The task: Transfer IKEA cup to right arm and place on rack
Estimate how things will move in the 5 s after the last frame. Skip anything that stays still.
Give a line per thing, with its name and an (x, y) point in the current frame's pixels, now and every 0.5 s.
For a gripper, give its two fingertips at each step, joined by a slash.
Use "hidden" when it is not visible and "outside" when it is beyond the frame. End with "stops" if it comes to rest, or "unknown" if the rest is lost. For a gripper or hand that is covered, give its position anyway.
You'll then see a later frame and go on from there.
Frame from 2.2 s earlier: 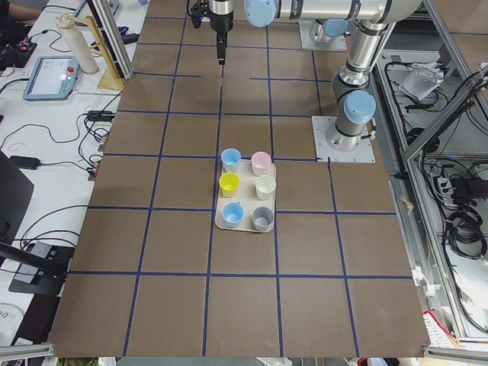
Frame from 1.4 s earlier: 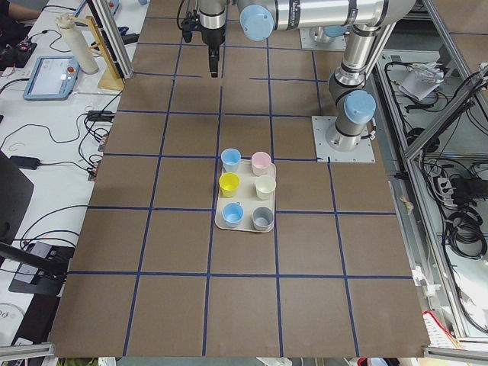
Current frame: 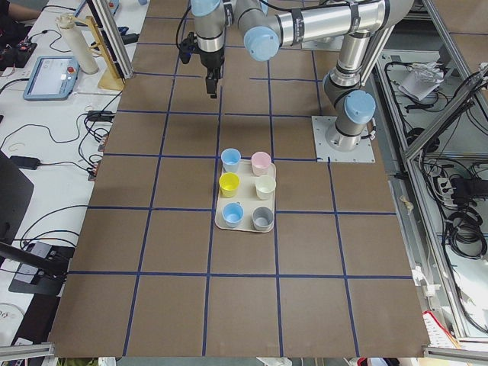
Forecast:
yellow plastic cup: (230, 185) (230, 185) (230, 185) (230, 185) (229, 184) (229, 184) (228, 183) (224, 167) (213, 125) hidden hidden
robot's left gripper: (214, 99)/(218, 81) (212, 146)/(220, 126) (217, 186)/(226, 165) (216, 197)/(225, 176) (219, 199)/(229, 179) (221, 198)/(230, 182) (225, 191)/(226, 189) (219, 185)/(219, 185) (207, 131)/(208, 130) (213, 63)/(213, 62) (221, 29)/(221, 29)

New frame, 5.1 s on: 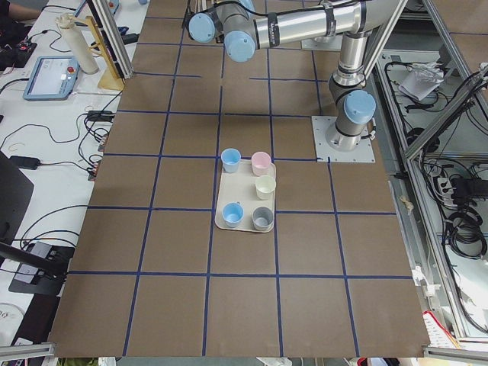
robot's left gripper: (223, 22)/(223, 22) (228, 6)/(228, 6) outside outside outside outside outside outside outside (237, 1)/outside (233, 5)/outside

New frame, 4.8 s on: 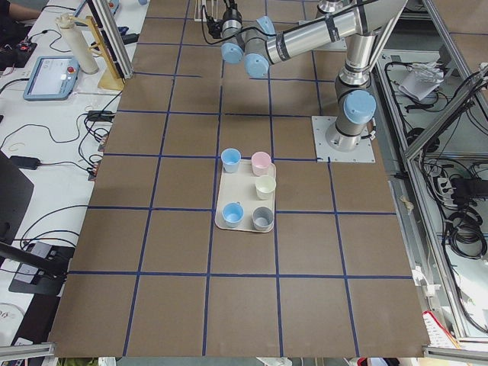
robot's left gripper: (235, 2)/outside (228, 20)/(222, 3) (221, 49)/(215, 28) (209, 68)/(204, 47) (209, 59)/(210, 42) (233, 55)/(234, 40) (226, 62)/(227, 45) (221, 62)/(221, 46) stops

